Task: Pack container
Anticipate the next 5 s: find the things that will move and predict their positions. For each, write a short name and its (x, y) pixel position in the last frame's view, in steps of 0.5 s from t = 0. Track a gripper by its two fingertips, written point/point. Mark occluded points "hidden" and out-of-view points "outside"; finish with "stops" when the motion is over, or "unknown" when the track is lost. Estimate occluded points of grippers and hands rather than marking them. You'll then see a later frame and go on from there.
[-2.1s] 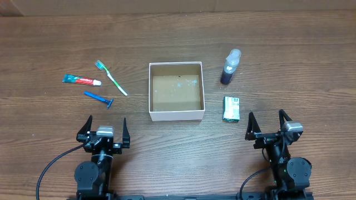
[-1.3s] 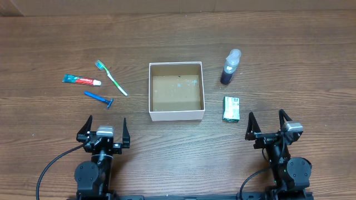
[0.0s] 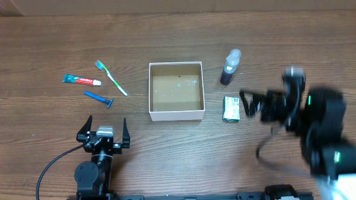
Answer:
robot's right gripper: (241, 89)/(267, 88) (231, 55)/(256, 58) (226, 52)/(253, 56) (223, 54)/(246, 57) (226, 55)/(241, 57) (229, 60)/(241, 60) (232, 60)/(242, 60) (235, 46)/(245, 46) (230, 54)/(244, 54) (230, 55)/(243, 55) (229, 57)/(240, 58)

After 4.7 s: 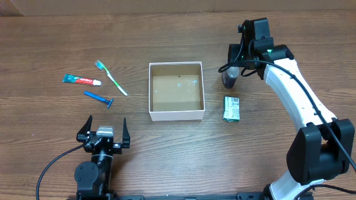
clear bottle with dark liquid: (231, 72) (232, 72) (232, 75) (212, 69) (199, 69) (193, 72) (192, 76) (192, 78) stops
robot's right gripper: (229, 55)/(242, 55) (231, 58)/(238, 58) (234, 54)/(239, 54) (229, 36)/(236, 36) (197, 44)/(203, 44) (193, 43)/(199, 44) (193, 52)/(199, 53) (191, 55)/(197, 55) (191, 54)/(207, 56) (183, 35)/(215, 37) (236, 63)/(267, 73)

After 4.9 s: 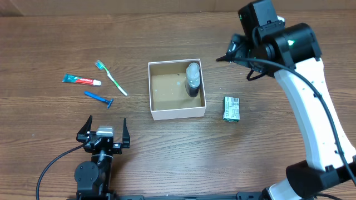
green and white soap packet: (231, 109) (231, 109) (231, 109) (230, 109) (235, 100) hidden hidden hidden hidden hidden (170, 88)
robot's right gripper: (236, 57)/(268, 67) (224, 94)/(250, 100) (217, 106)/(241, 110) (221, 109)/(236, 112) (228, 111)/(240, 113) (227, 69)/(243, 71) (156, 84)/(170, 81) (157, 82)/(169, 79) (161, 84)/(173, 81) (159, 85)/(176, 81) (161, 54)/(191, 50)

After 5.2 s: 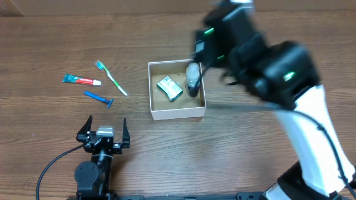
blue razor: (99, 99) (99, 99) (99, 99) (99, 99) (99, 99) (99, 99) (99, 99) (99, 99) (99, 99) (101, 101) (98, 74)
robot's left gripper: (92, 117)/(124, 120) (92, 117)/(124, 120) (95, 119)/(126, 121) (105, 104)/(133, 105) (119, 105)/(143, 103) (74, 106)/(91, 87) (90, 110)/(104, 96) (101, 104)/(113, 94) (104, 104)/(111, 98) (107, 105)/(108, 104) (98, 79)/(99, 78)
robot's right gripper: (208, 42)/(242, 45) (261, 59)/(289, 74) (259, 70)/(285, 84) stops

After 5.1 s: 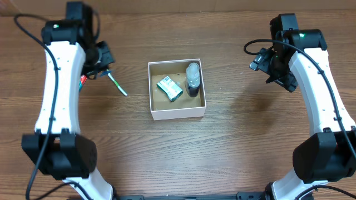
blue razor: (97, 68) hidden hidden hidden (187, 96) stops
green and white toothbrush: (111, 78) (111, 78) (111, 78) (111, 78) (111, 78) (111, 78) (111, 78) (111, 78) (112, 77) (117, 75) (114, 59)
robot's left gripper: (103, 69)/(105, 69) (163, 74)/(164, 74) (174, 86)/(175, 86) (174, 88)/(180, 87) (167, 88)/(176, 87) (100, 65)/(131, 56) (99, 82)/(121, 69) (108, 86)/(127, 75) (113, 82)/(124, 76) (121, 79)/(121, 79) (115, 65)/(115, 65)

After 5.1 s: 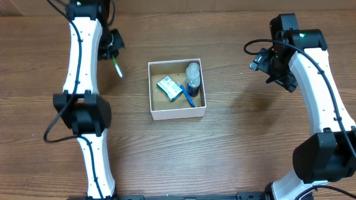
green and white toothbrush: (113, 55) (172, 49) (174, 72) (177, 92) (176, 98) (174, 101) (174, 104) stops
robot's left gripper: (114, 56)/(115, 56) (168, 55)/(168, 55) (176, 73)/(176, 73) (172, 94)/(172, 94) (172, 98)/(172, 98) (168, 92)/(169, 102) (166, 71)/(176, 97) (70, 53)/(101, 51) (67, 71)/(92, 66) (72, 73)/(96, 72) (78, 79)/(100, 78)

